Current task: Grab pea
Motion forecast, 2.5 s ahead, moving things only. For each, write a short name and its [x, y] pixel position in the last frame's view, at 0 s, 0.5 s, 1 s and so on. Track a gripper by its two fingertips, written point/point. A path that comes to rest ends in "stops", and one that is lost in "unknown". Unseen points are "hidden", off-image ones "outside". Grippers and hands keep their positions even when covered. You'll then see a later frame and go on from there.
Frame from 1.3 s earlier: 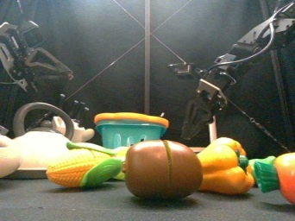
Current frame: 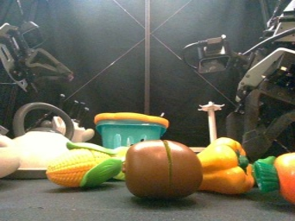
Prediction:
right gripper: [232, 154]/[250, 161] [236, 167]/[254, 171] [235, 159]/[247, 163] [234, 159]/[247, 162] [236, 167]/[253, 171] [237, 174]/[259, 179]

